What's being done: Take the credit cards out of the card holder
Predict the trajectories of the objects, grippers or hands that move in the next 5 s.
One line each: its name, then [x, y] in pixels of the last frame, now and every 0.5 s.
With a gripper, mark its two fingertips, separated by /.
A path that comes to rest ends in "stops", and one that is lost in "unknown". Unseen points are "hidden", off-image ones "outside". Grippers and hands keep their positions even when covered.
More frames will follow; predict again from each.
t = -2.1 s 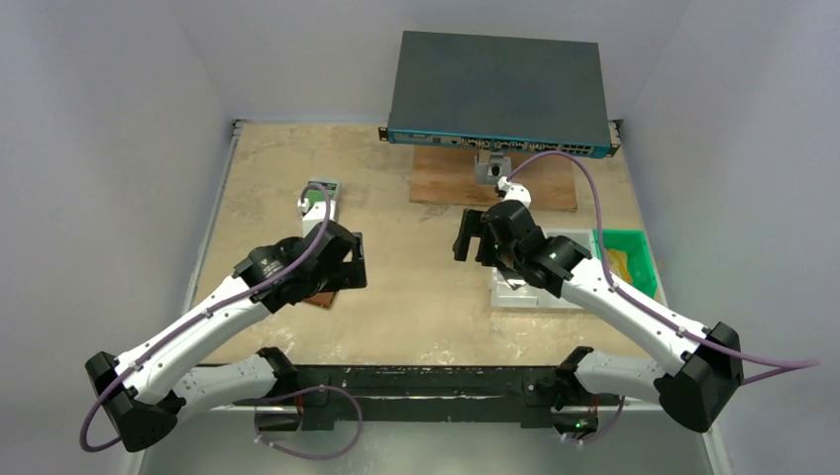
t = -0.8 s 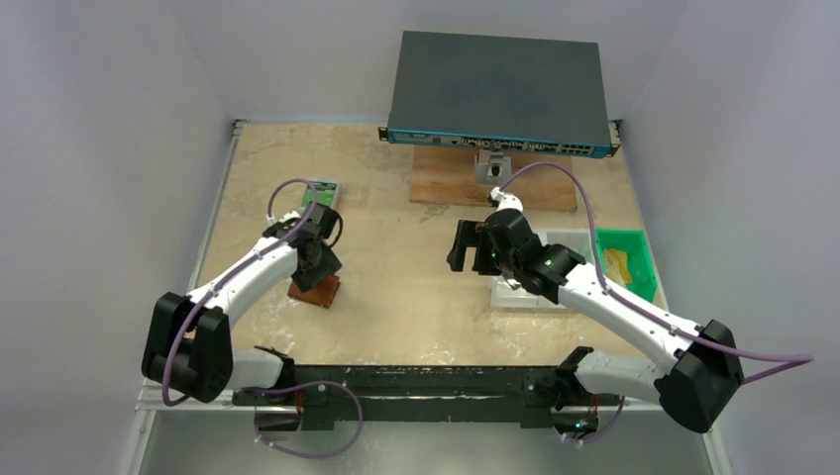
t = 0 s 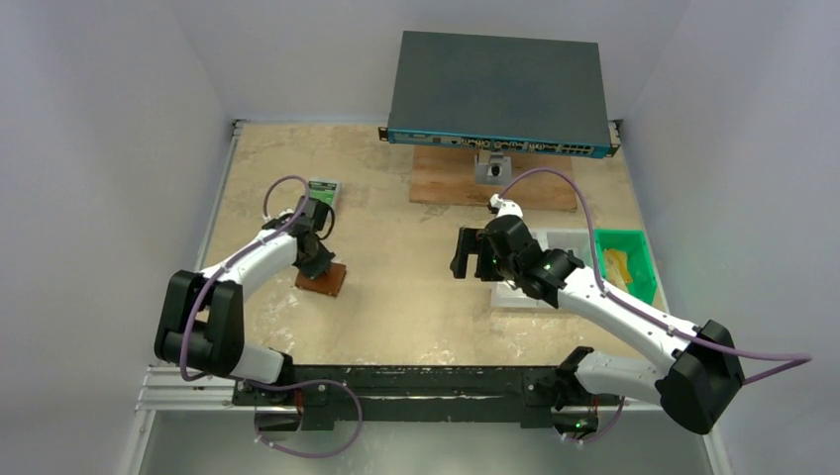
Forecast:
brown leather card holder: [320, 278] [380, 300] [401, 312] [402, 312] [402, 312] [400, 311] [402, 310] [404, 309] [408, 308] [405, 308] [399, 307]
robot's left gripper: [325, 272]/[325, 272] [382, 292]/[382, 292] [387, 300]/[397, 299] [366, 303]/[366, 303] [375, 302]/[375, 302] [387, 304]/[387, 304] [386, 303]/[386, 303] [382, 305]/[382, 305] [381, 305]/[381, 305] [374, 303]/[376, 302] [352, 303]/[359, 300]
robot's right gripper: [453, 264]/[488, 265] [454, 268]/[488, 270] [441, 284]/[475, 283] [398, 305]/[413, 301] [403, 309]/[413, 306] [407, 307]/[407, 307] [408, 305]/[408, 305] [407, 302]/[414, 301] [417, 300]/[417, 300] [419, 290]/[419, 290] [401, 288]/[401, 288]

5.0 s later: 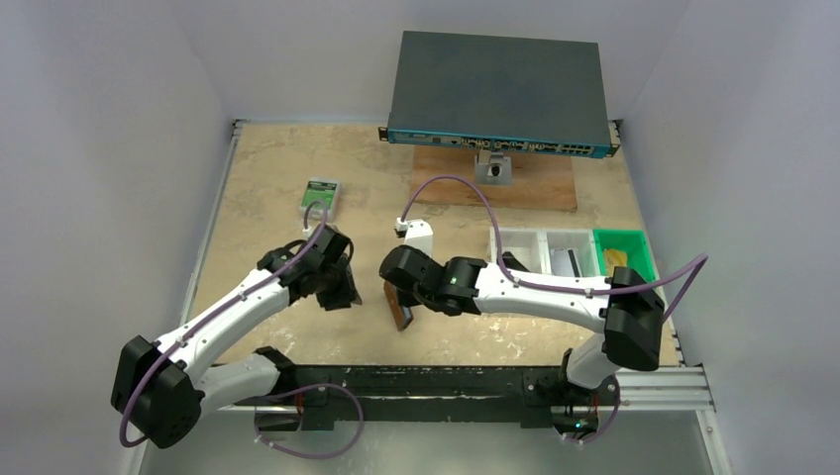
robot's left gripper: [352, 303]/[359, 300] [352, 305]/[359, 302] [365, 311]/[372, 309] [388, 302]/[393, 300] [411, 301]/[416, 300] [408, 295]/[415, 294] [394, 291]/[401, 289] [406, 294]/[412, 292] [409, 292]/[417, 291] [381, 302]/[386, 301] [380, 309]/[381, 309]
robot's right gripper: [401, 288]/[401, 288] [393, 286]/[393, 286] [452, 301]/[452, 301] [447, 300]/[447, 300] [439, 290]/[446, 290] [419, 293]/[424, 292] [408, 296]/[412, 296] [399, 299]/[400, 299] [412, 310]/[412, 310] stops

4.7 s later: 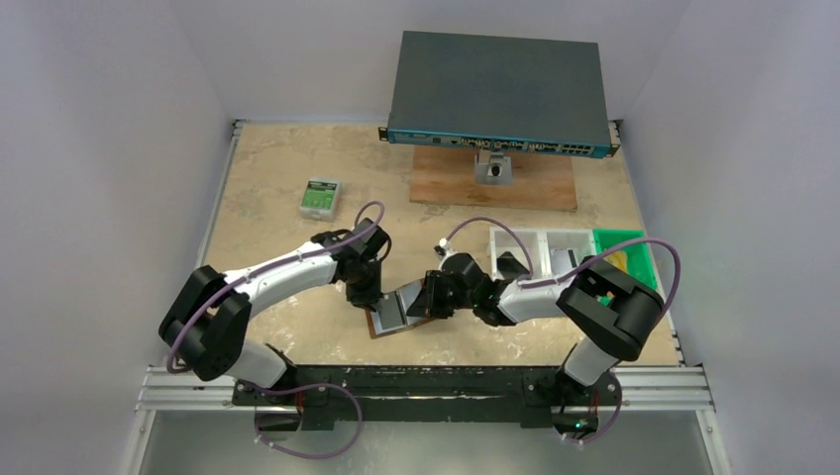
black credit card: [390, 311] [392, 311] [395, 311] [398, 311] [403, 310] [413, 309] [419, 308] [421, 305] [421, 294] [437, 279] [486, 267]
robot's left gripper: [378, 309]/[380, 309] [382, 308]/[382, 308] [386, 308]/[386, 308] [389, 308]/[389, 308] [391, 308]/[391, 308] [390, 308]/[390, 308] [391, 308]/[391, 308] [390, 308]/[390, 308] [387, 307]/[387, 307] [386, 296]/[387, 296] [386, 294]/[388, 293]
robot's right gripper: [408, 313]/[408, 313] [403, 313]/[404, 313] [400, 315]/[403, 316] [402, 314]/[404, 315] [409, 315]/[409, 315] [416, 315]/[416, 315] [414, 313]/[415, 314] [422, 309]/[422, 309] [425, 300]/[425, 300] [429, 288]/[429, 288] [486, 269]/[486, 269]

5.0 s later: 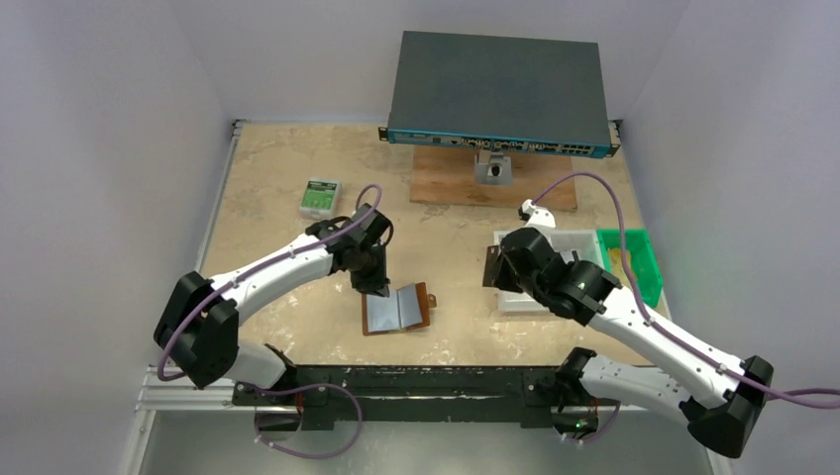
black credit card: [492, 266] [515, 271] [517, 268] stops
robot's left gripper: [386, 293]/[388, 293] [383, 291]/[386, 291] [382, 291]/[384, 291] [376, 297]/[380, 297] [355, 305]/[359, 304] [352, 311]/[356, 310] [356, 311]/[360, 310] [359, 315]/[363, 314] [363, 317]/[365, 316] [367, 302]/[369, 302] [373, 310]/[373, 310]
robot's right gripper: [492, 269]/[492, 269] [529, 266]/[529, 266] [529, 259]/[531, 259] [479, 252]/[506, 254] [395, 304]/[416, 299] [381, 310]/[400, 306] [381, 313]/[398, 309] [384, 311]/[385, 311] [385, 313]/[385, 313] [385, 315]/[385, 315] [388, 317]/[397, 315]

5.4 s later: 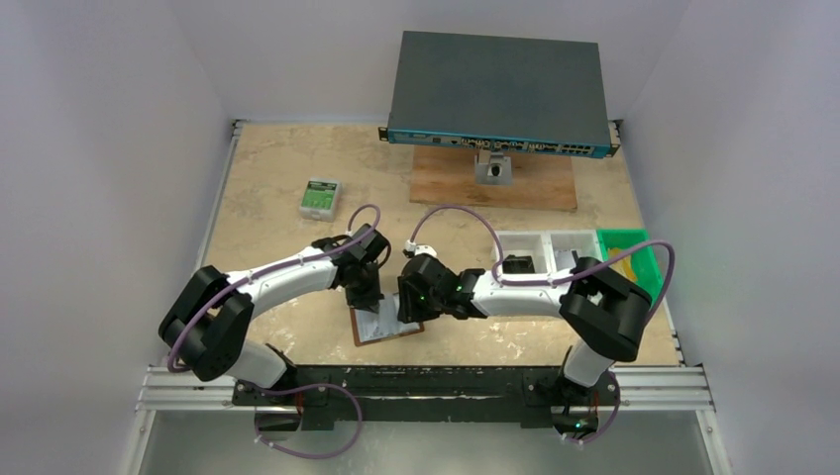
silver credit card: [373, 321] [373, 321] [373, 321] [373, 321] [374, 321] [376, 320] [381, 320] [386, 318] [390, 317] stops
robot's left gripper: [378, 309]/[378, 309] [401, 305]/[401, 305] [406, 307]/[407, 307] [398, 299]/[399, 299] [364, 312]/[365, 312] [362, 315]/[362, 315] [368, 314]/[368, 314] stops
robot's right gripper: [400, 316]/[409, 315] [406, 301]/[414, 300] [406, 307]/[412, 306] [402, 313]/[403, 313] [395, 315]/[400, 314] [387, 320]/[392, 319] [385, 319]/[389, 319] [393, 317]/[395, 318] stops

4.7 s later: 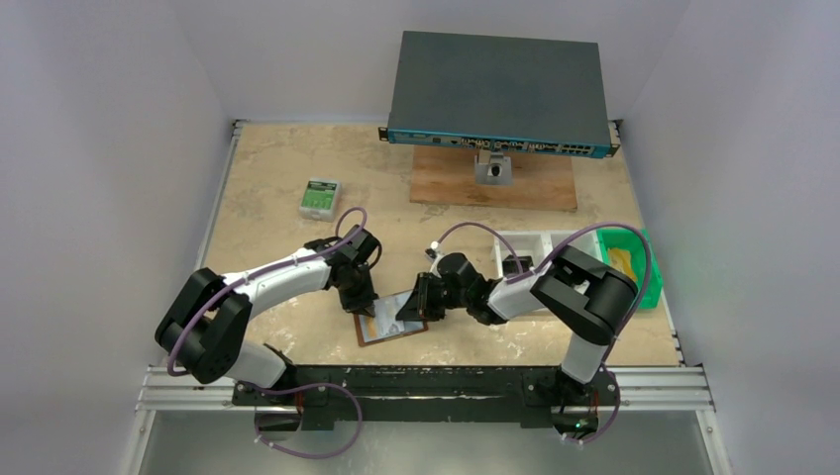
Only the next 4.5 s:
silver credit card: [394, 316] [399, 315] [405, 313] [408, 312] [411, 312] [418, 309] [424, 299] [424, 290] [420, 281] [422, 272]
robot's left gripper: [373, 314]/[373, 314] [375, 314]/[375, 314] [376, 313]/[376, 313] [377, 314]/[377, 314] [377, 313]/[377, 313] [376, 313]/[376, 313] [375, 292]/[379, 291] [394, 291]/[415, 283] [414, 276]/[418, 273] [422, 266]/[422, 266]
robot's right gripper: [398, 317]/[399, 317] [404, 316]/[404, 316] [409, 315]/[409, 315] [411, 315]/[412, 316] [413, 316]/[413, 316] [427, 310]/[427, 310] [434, 300]/[434, 300] [432, 286]/[432, 286] [427, 283]/[427, 283] [422, 280]/[425, 283]

